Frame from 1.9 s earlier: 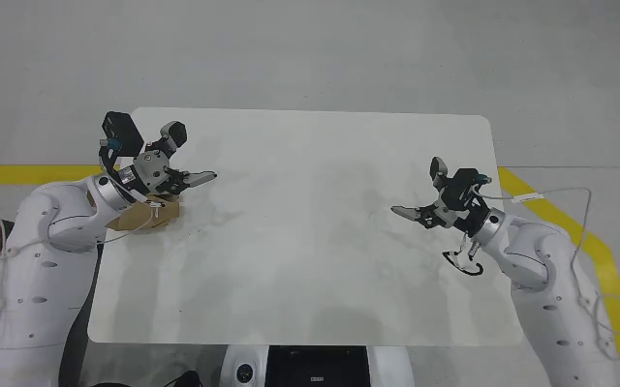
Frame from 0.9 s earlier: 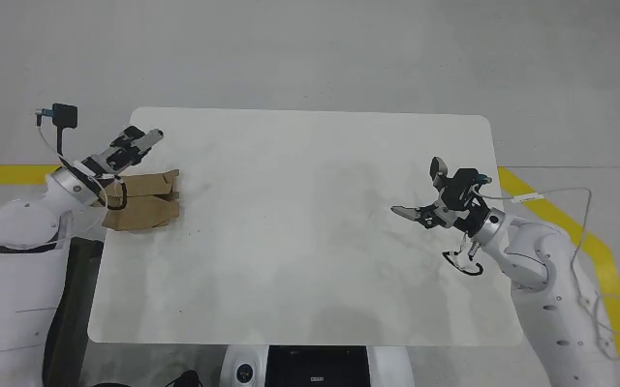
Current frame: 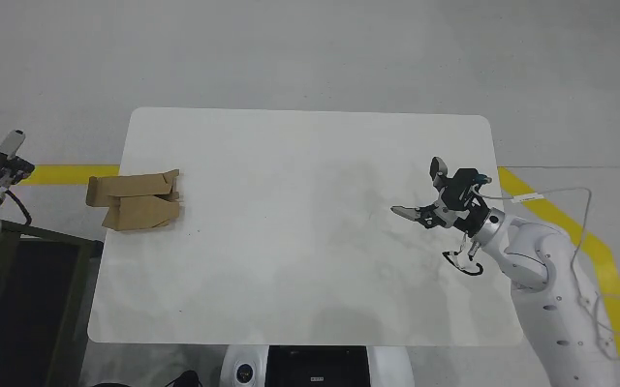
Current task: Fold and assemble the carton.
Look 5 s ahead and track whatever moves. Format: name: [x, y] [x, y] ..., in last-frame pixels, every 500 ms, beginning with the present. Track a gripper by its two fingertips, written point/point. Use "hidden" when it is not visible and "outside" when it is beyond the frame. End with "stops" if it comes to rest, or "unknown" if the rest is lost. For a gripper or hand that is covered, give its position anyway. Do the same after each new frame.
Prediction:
brown cardboard carton: [137, 199] [137, 199] [137, 199] [136, 190] [135, 181] [160, 171] [201, 160] [243, 149] [290, 174] [306, 198] [318, 224]
robot's left gripper: [19, 160]/[18, 132] [36, 204]/[40, 177] [71, 210]/[75, 183] [88, 198]/[89, 186] [83, 179]/[83, 178] [85, 137]/[85, 137] [126, 109]/[126, 109] [194, 108]/[194, 108] [252, 126]/[252, 126] [284, 155]/[284, 155] [301, 172]/[301, 172]
robot's right gripper: [391, 212]/[426, 162] [391, 212]/[426, 162] [391, 212]/[426, 162] [391, 212]/[426, 162] [391, 212]/[426, 162] [391, 212]/[426, 162] [391, 212]/[426, 162] [391, 212]/[426, 162] [391, 212]/[426, 162] [375, 217]/[398, 175] [353, 223]/[356, 187]

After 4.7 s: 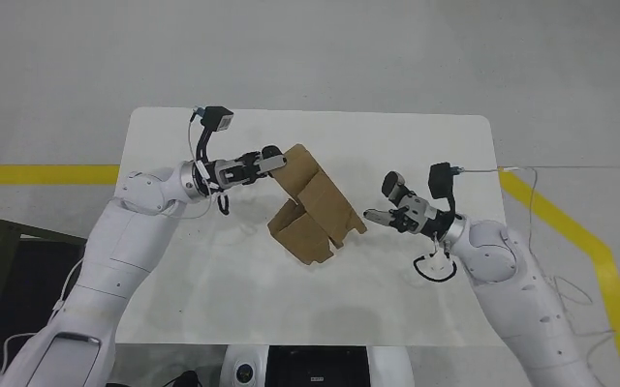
brown cardboard carton: [313, 207] [322, 235] [321, 244] [319, 245] [317, 247] [326, 216] [331, 190] [327, 183] [323, 184] [323, 190] [325, 210]
robot's left gripper: [287, 159]/[287, 159] [307, 184]/[307, 185] [309, 194]/[309, 194] [309, 195]/[309, 195] [308, 190]/[307, 194] [287, 161]/[277, 196] [283, 188]/[276, 233] [289, 201]/[284, 248] [294, 209]/[293, 233] [293, 223]/[293, 223] [293, 225]/[293, 225]
robot's right gripper: [365, 216]/[380, 178] [350, 228]/[348, 191] [341, 248]/[330, 207] [326, 250]/[317, 220] [314, 238]/[314, 238] [329, 201]/[329, 201] [335, 177]/[335, 177] [332, 171]/[332, 170] [329, 171]/[329, 171] [329, 175]/[329, 170] [357, 202]/[353, 183]

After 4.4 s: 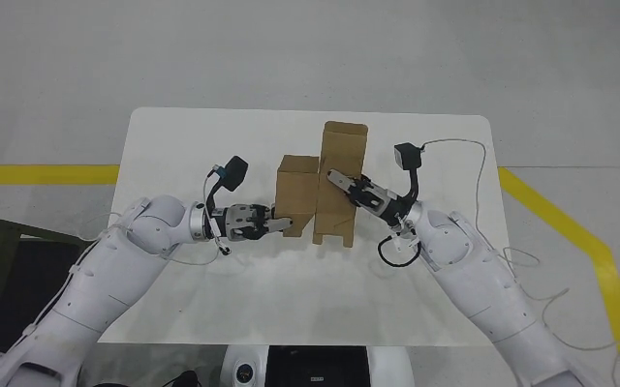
brown cardboard carton: [323, 186] [325, 206] [327, 226] [329, 246] [330, 237] [331, 227] [331, 213] [331, 197] [331, 181] stops
robot's left gripper: [294, 221]/[294, 221] [293, 224]/[293, 224] [294, 246]/[294, 247] [290, 262]/[290, 262] [286, 262]/[286, 262] [273, 212]/[269, 231] [258, 170]/[256, 200] [267, 176]/[277, 199] [268, 173]/[271, 182] [273, 173]/[274, 179] [274, 172]/[268, 173]
robot's right gripper: [328, 172]/[328, 171] [351, 197]/[349, 178] [372, 219]/[360, 205] [369, 227]/[354, 215] [349, 225]/[349, 224] [354, 209]/[353, 209] [361, 180]/[361, 180] [357, 171]/[357, 171] [358, 170]/[358, 170] [355, 171]/[355, 171] [354, 173]/[354, 173]

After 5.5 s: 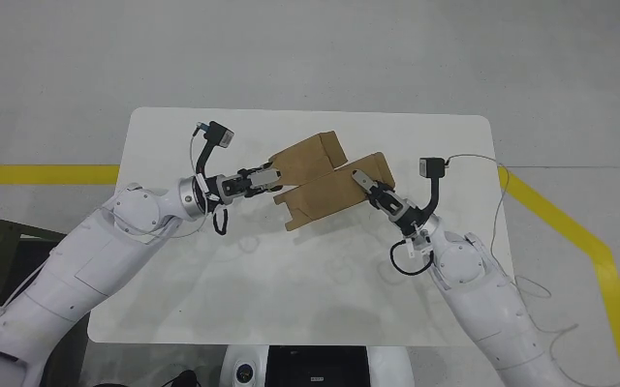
brown cardboard carton: [327, 181] [325, 183] [324, 183] [323, 183] [318, 183] [310, 188] [311, 199] [312, 207] [313, 211] [315, 214] [316, 216]
robot's left gripper: [282, 174]/[278, 174] [285, 175]/[286, 174] [287, 177]/[288, 177] [285, 176]/[286, 176] [283, 174]/[283, 174] [283, 187]/[283, 187] [289, 207]/[289, 207] [293, 210]/[293, 210] [293, 215]/[293, 215] [296, 218]/[296, 218] [296, 220]/[296, 220]
robot's right gripper: [353, 171]/[353, 171] [350, 173]/[350, 173] [349, 173]/[349, 173] [349, 173]/[349, 173] [355, 175]/[356, 172] [389, 192]/[382, 177] [362, 199]/[344, 186] [338, 215]/[332, 204] [336, 214]/[333, 204] [327, 214]/[323, 204] [321, 213]/[319, 209]

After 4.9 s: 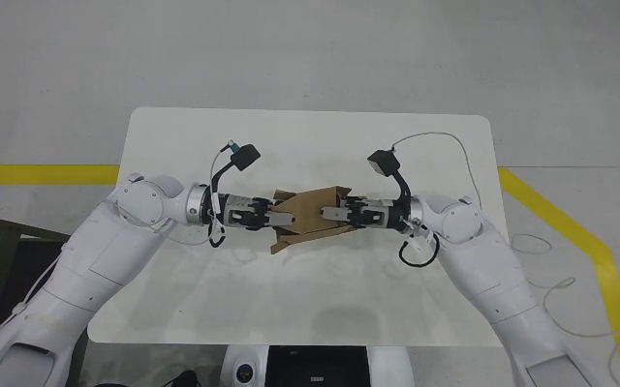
brown cardboard carton: [316, 215] [318, 219] [318, 217] [317, 214] [317, 212] [318, 210] [317, 209] [317, 208] [313, 214] [306, 224] [307, 223]
robot's left gripper: [296, 219]/[296, 219] [295, 221]/[295, 221] [287, 204]/[282, 221] [283, 200]/[269, 215] [283, 203]/[268, 218] [287, 205]/[270, 220] [296, 205]/[279, 221] [290, 198]/[274, 212] [282, 197]/[268, 210] stops
robot's right gripper: [322, 213]/[319, 207] [316, 216]/[315, 214] [315, 215]/[315, 215] [314, 212]/[314, 212] [315, 208]/[315, 208] [313, 207]/[313, 207] [305, 206]/[305, 206] [310, 204]/[310, 204] [308, 217]/[307, 217] [302, 227]/[302, 227] [302, 224]/[302, 224]

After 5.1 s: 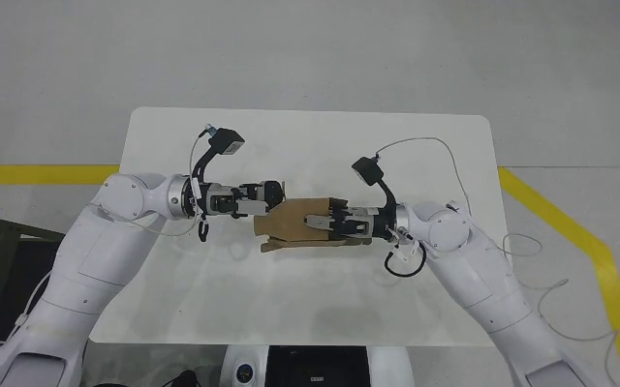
brown cardboard carton: [308, 223] [319, 203] [315, 204] [313, 196] [310, 188] [308, 181] [314, 183] [326, 201] [336, 221] [332, 227] [324, 227]
robot's left gripper: [283, 196]/[266, 210] [285, 204]/[267, 219] [279, 198]/[264, 212] [282, 202]/[269, 216] [284, 210]/[269, 223] [288, 214]/[273, 227] [287, 211]/[272, 224] [265, 196]/[260, 211] [265, 203]/[272, 229] [274, 198]/[287, 225] [279, 199]/[291, 224]
robot's right gripper: [304, 220]/[304, 220] [316, 200]/[316, 200] [312, 201]/[312, 201] [306, 196]/[306, 196] [310, 182]/[310, 181] [304, 182]/[304, 182] [301, 186]/[301, 186] [326, 202]/[326, 201] [341, 224]/[341, 223] [332, 229]/[332, 229] [326, 229]/[326, 228]

